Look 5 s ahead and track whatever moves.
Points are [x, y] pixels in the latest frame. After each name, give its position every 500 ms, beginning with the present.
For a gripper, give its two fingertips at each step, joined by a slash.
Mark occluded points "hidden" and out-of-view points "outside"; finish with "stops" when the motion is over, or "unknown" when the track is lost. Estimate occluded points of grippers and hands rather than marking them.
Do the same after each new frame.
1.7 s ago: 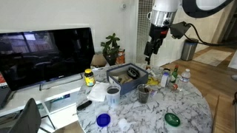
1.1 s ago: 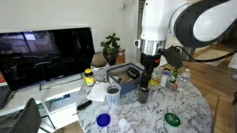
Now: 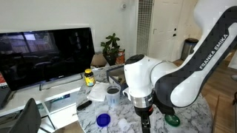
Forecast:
translucent white measuring scoop: [126, 125] [126, 125] [126, 125] [126, 125] [126, 125] [126, 125] [126, 125] [129, 125] [141, 119] [149, 117] [152, 119]
gripper: [146, 120]/outside [137, 121]/outside [128, 116]/[134, 132] [124, 116]/[129, 132] [123, 117]/[127, 132] [123, 118]/[127, 132] [124, 121]/[126, 129] [125, 121]/[126, 122] [138, 114]/[138, 115] [148, 114]/[148, 114] [150, 115]/[150, 116]

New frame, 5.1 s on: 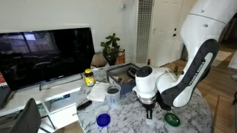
gripper: [150, 114]/[150, 117] [148, 105]/[148, 115] [149, 91]/[149, 104] [147, 85]/[146, 97] [147, 83]/[145, 89] [148, 87]/[146, 92] [147, 86]/[145, 89] [148, 88]/[147, 91] [147, 90]/[146, 93] [148, 93]/[147, 95] [148, 93]/[147, 94]

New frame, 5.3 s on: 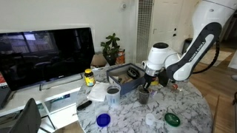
gripper: [145, 90]/[145, 91] [146, 85]/[146, 86] [147, 94]/[147, 94] [156, 108]/[156, 109] [156, 113]/[156, 113] [154, 116]/[154, 116] [152, 114]/[151, 115] [151, 114]/[151, 115] [151, 113]/[150, 117] [151, 109]/[148, 118] [150, 108]/[147, 118]

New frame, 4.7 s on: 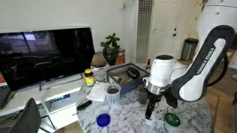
gripper: [151, 108]/[148, 118] [150, 107]/[147, 118] [149, 88]/[146, 98] [149, 82]/[147, 88] [149, 86]/[148, 90] [148, 89]/[148, 92] [147, 88]/[146, 91] [147, 91]/[147, 94] [148, 93]/[148, 95] [145, 92]/[145, 92] [145, 90]/[145, 90]

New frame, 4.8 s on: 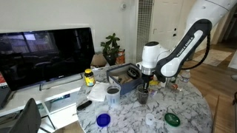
gripper: [145, 92]/[145, 92] [145, 86]/[145, 86] [147, 84]/[146, 84] [147, 88]/[147, 89] [147, 91]/[147, 92] [147, 91]/[146, 95] [147, 93]/[147, 94] [145, 91]/[145, 92] [147, 87]/[147, 88] [147, 84]/[147, 85] [152, 97]/[152, 98]

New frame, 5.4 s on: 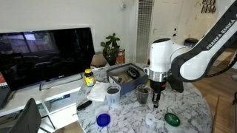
gripper: [156, 106]/[156, 107] [153, 110]/[153, 112] [152, 115]/[152, 116] [151, 116]/[151, 117] [150, 115]/[150, 116] [150, 115]/[149, 118] [150, 114]/[149, 117] [150, 113]/[148, 118] [150, 107]/[147, 116] [156, 108]/[153, 117] [159, 111]/[158, 119]

